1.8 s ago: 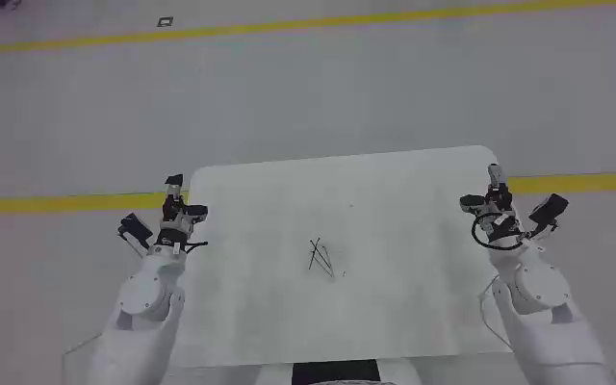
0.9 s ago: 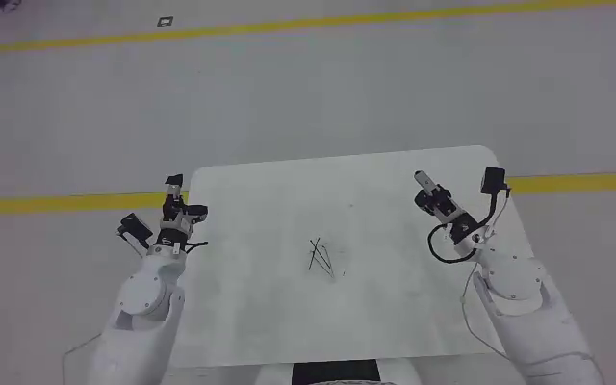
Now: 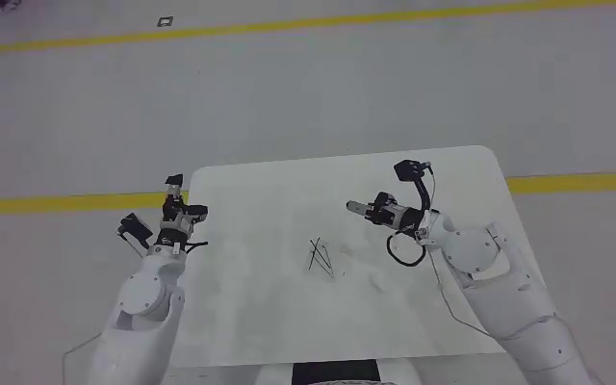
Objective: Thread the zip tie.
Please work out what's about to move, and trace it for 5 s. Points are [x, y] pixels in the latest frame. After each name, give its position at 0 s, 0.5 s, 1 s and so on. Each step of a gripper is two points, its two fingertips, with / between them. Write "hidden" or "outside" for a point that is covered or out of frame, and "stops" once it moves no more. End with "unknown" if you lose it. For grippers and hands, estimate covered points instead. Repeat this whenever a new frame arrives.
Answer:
robot's right gripper: [357, 204]/[388, 201] [334, 223]/[367, 203] [324, 248]/[354, 222] [314, 257]/[342, 227] [311, 268]/[340, 241] [307, 276]/[336, 247] [305, 277]/[335, 249] [308, 278]/[340, 250] [309, 277]/[341, 251] [320, 269]/[333, 259] [324, 264]/[334, 257]

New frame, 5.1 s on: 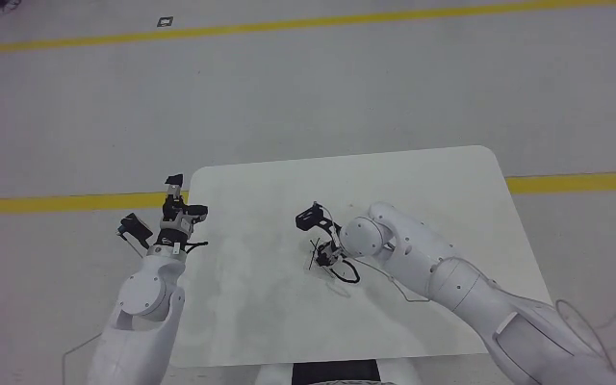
black zip tie: [321, 254] [321, 254] [321, 254] [320, 254] [320, 254] [320, 254] [317, 246] [296, 223] [288, 214] [263, 186] [252, 174]
robot's right gripper: [326, 264]/[334, 257] [328, 262]/[334, 257] [328, 261]/[336, 256] [326, 261]/[335, 255] [329, 260]/[333, 257] [333, 257]/[333, 257] [329, 250]/[329, 250] [306, 234]/[307, 234] [298, 220]/[298, 220] [273, 194]/[273, 194] [258, 174]/[258, 174]

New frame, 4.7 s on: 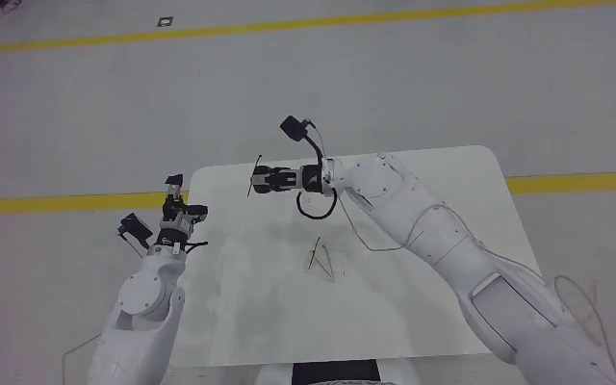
black zip tie: [253, 175] [252, 173] [251, 170] [250, 169] [246, 175] [239, 184] stops
robot's left gripper: [211, 209]/[187, 179] [211, 209]/[187, 179] [211, 209]/[187, 179] [223, 213]/[199, 188] [229, 210]/[201, 188] [237, 209]/[209, 189] [242, 206]/[212, 188] [244, 207]/[215, 189] [240, 198]/[234, 194] stops
robot's right gripper: [261, 182]/[262, 182] [258, 174]/[258, 174] [258, 174]/[258, 174] [258, 174]/[258, 174] [253, 180]/[254, 180] [246, 188]/[247, 188] stops

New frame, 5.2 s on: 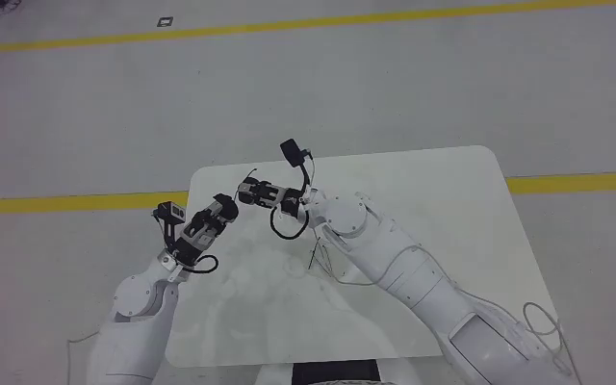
black zip tie: [241, 186] [240, 187] [239, 189] [237, 190] [235, 191] [231, 198] [233, 216] [237, 226] stops
robot's left gripper: [243, 201]/[238, 197] [244, 202]/[237, 196] [242, 199]/[240, 197] [240, 197]/[240, 197] [239, 199]/[239, 198] [232, 207]/[232, 207] [240, 219]/[239, 219] [235, 236]/[235, 236] [239, 236]/[239, 236] stops
robot's right gripper: [250, 189]/[250, 189] [252, 188]/[252, 189] [248, 192]/[249, 192] [247, 193]/[247, 193] [245, 187]/[257, 196] [268, 181]/[279, 210] [272, 184]/[276, 218] [277, 181]/[274, 228] [282, 188]/[273, 238] [268, 208]/[266, 223] [267, 217]/[267, 218]

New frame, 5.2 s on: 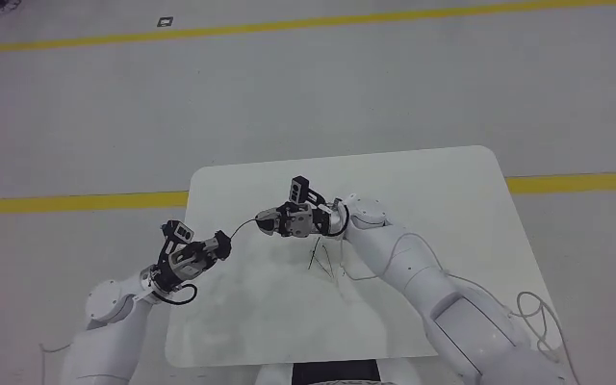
black zip tie: [239, 228] [239, 227] [237, 226] [229, 231] [227, 232] [227, 238] [226, 240] [227, 241] stops
robot's left gripper: [241, 238]/[241, 238] [242, 234]/[224, 222] [247, 241]/[212, 218] [251, 242]/[213, 217] [254, 245]/[216, 218] [253, 240]/[227, 221] [251, 237]/[238, 226] [251, 235]/[246, 231] stops
robot's right gripper: [267, 218]/[267, 219] [267, 214]/[267, 214] [264, 216]/[264, 216] [255, 222]/[255, 223] [254, 223]/[254, 223] [254, 229]/[254, 230] [256, 231]/[256, 232] [258, 232]/[258, 233] stops

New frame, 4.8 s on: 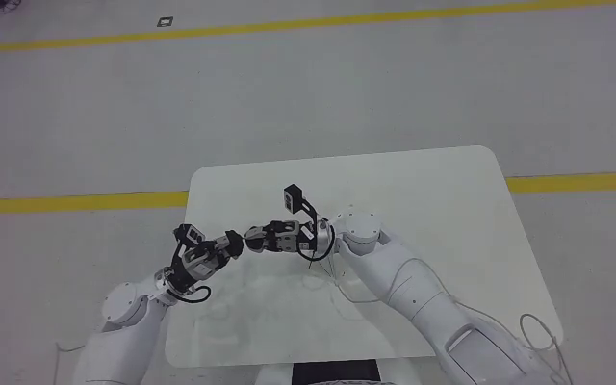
black zip tie: [227, 244] [224, 245] [217, 243] [212, 236] [210, 235] [209, 239] stops
robot's left gripper: [252, 236]/[251, 235] [250, 237]/[250, 236] [244, 236]/[244, 235] [237, 231]/[237, 231] [224, 232]/[223, 231] [235, 232]/[235, 232] stops
robot's right gripper: [257, 237]/[257, 237] [255, 238]/[255, 239] [259, 222]/[263, 240] [279, 198]/[284, 231] [279, 198]/[284, 231] [279, 198]/[284, 231] [279, 198]/[284, 231] [281, 199]/[304, 225] [292, 237]/[330, 249] [296, 232]/[333, 245] [305, 242]/[344, 253]

